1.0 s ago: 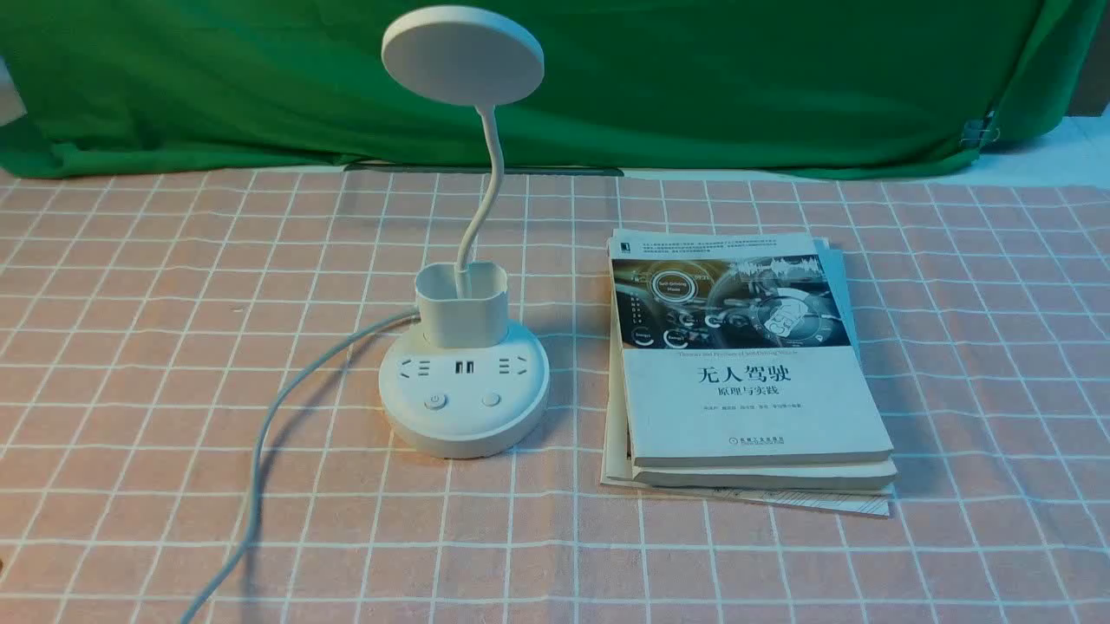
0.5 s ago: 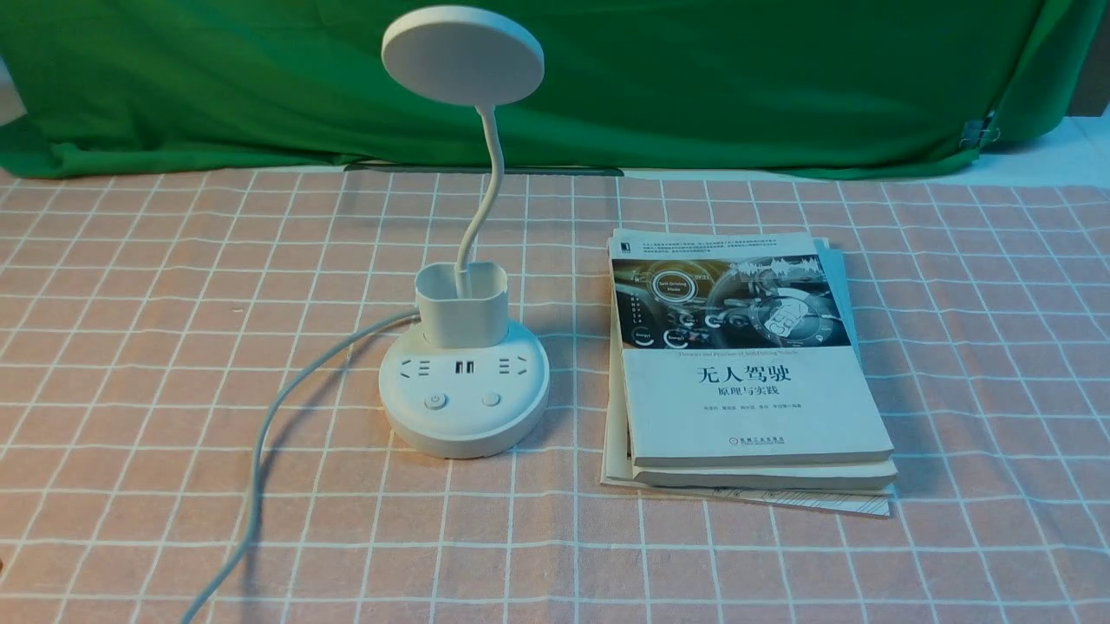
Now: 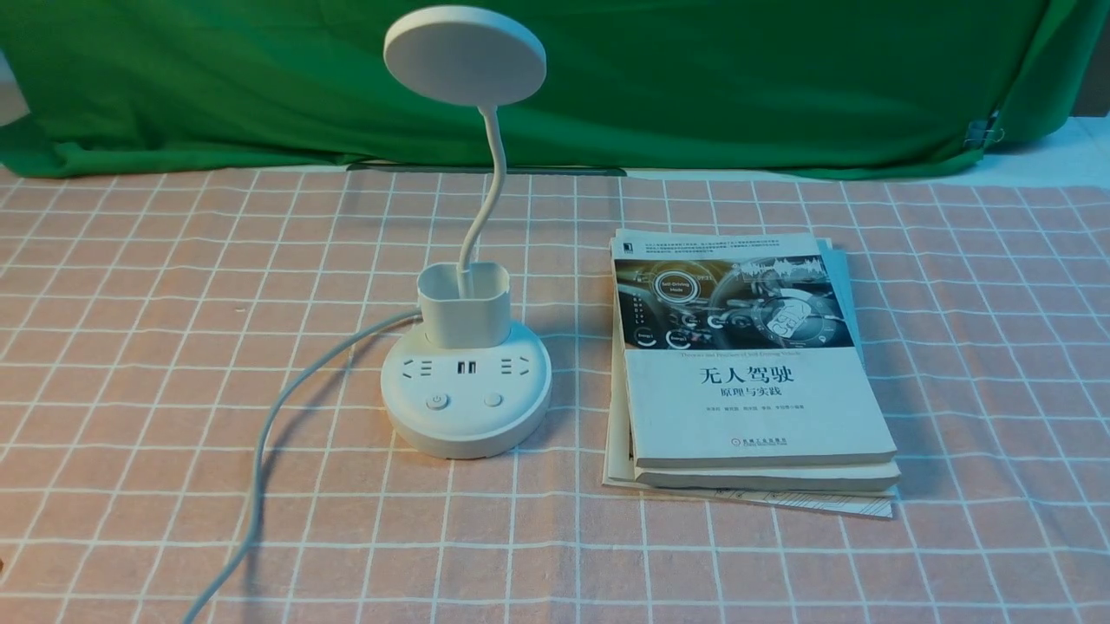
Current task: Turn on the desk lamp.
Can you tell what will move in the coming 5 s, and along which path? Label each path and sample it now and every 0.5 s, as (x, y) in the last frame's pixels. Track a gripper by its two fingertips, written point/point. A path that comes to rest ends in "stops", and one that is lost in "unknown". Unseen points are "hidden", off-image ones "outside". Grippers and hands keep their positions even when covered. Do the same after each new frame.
robot's left gripper: outside outside outside outside outside (63, 399)/(68, 400) (425, 381)/(427, 382) (500, 380)/(503, 381) (506, 386)/(508, 387) stops

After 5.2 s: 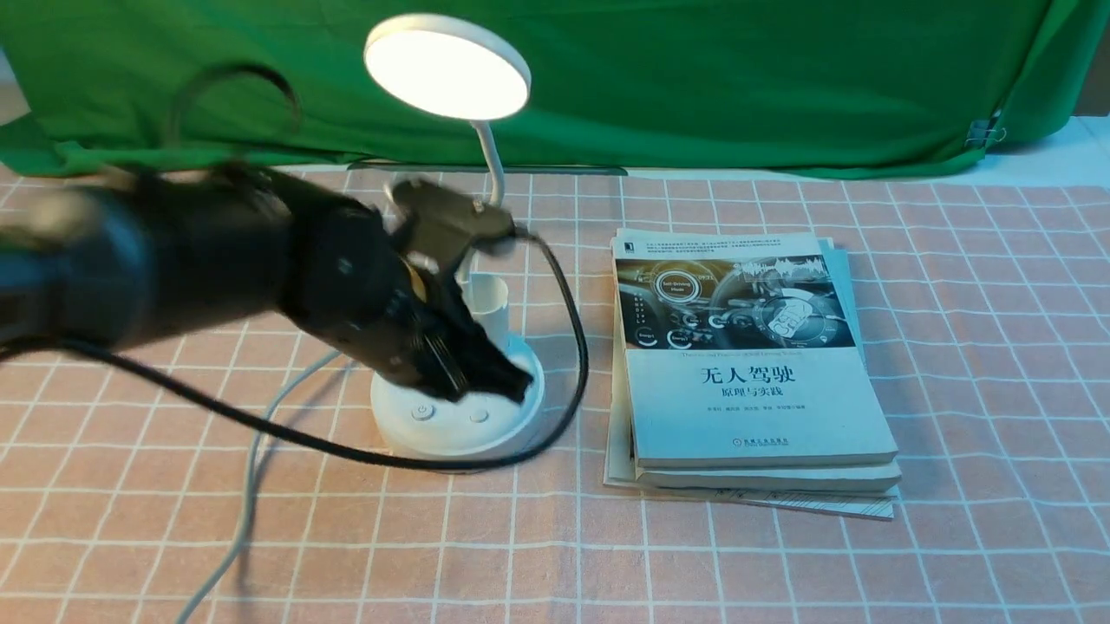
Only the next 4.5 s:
robot's left gripper: (472, 378)/(475, 379) (298, 368)/(302, 369) (10, 407)/(15, 408) outside outside outside stops

